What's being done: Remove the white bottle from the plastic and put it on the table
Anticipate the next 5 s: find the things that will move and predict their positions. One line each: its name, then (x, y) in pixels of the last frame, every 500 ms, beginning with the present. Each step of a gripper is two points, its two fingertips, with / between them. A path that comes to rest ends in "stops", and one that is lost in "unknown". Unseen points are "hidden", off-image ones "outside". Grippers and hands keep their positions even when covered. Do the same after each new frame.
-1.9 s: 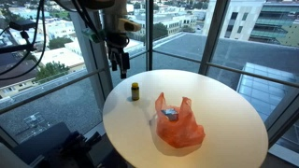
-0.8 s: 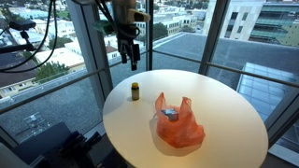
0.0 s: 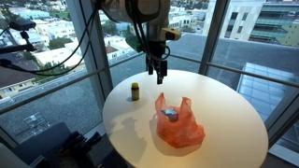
gripper: (159, 84)/(151, 75) (163, 90)/(155, 81) (165, 93)/(158, 84) (171, 105)/(164, 94) (172, 116)/(165, 104) (171, 122)/(164, 110) (169, 126)/(162, 113) (169, 128)/(161, 115) (167, 125)/(158, 111) (164, 125)/(155, 111) (168, 121)/(159, 108)

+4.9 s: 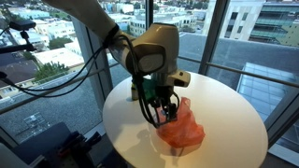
white bottle: hidden hidden hidden hidden hidden hidden hidden hidden (168, 114) (166, 109) (163, 108)
gripper: (168, 122)/(158, 108) (171, 119)/(161, 105) (173, 121)/(163, 109) (173, 124)/(163, 111) (170, 125)/(161, 113) (167, 127)/(158, 114) (166, 126)/(158, 114) (165, 123)/(161, 117) (170, 114)/(165, 108) (172, 105)/(167, 100) (163, 105)/(158, 100)

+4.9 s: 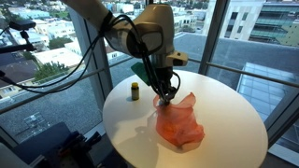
white bottle: (164, 106) (160, 114) (157, 119) (156, 120) (156, 120) (156, 119) (156, 119) (156, 119) (156, 118) (156, 112) (155, 102)
gripper: (167, 105)/(162, 99) (157, 110)/(153, 105) (156, 117)/(151, 112) (156, 118)/(151, 112) (160, 115)/(150, 105) (160, 113)/(150, 103) (158, 115)/(148, 105) (158, 117)/(148, 108) (155, 116)/(150, 111) (157, 110)/(152, 105) (157, 98)/(152, 94)

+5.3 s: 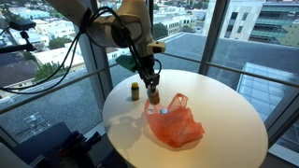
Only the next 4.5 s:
white bottle: (153, 96) (144, 91) (138, 96) (135, 101) (134, 104) stops
gripper: (153, 92)/(148, 88) (144, 84)/(139, 82) (138, 92)/(134, 89) (135, 98)/(131, 94) (134, 101)/(130, 98) (137, 101)/(128, 94) (139, 100)/(130, 92) (140, 98)/(131, 90) (138, 90)/(128, 81) (135, 84)/(126, 75)

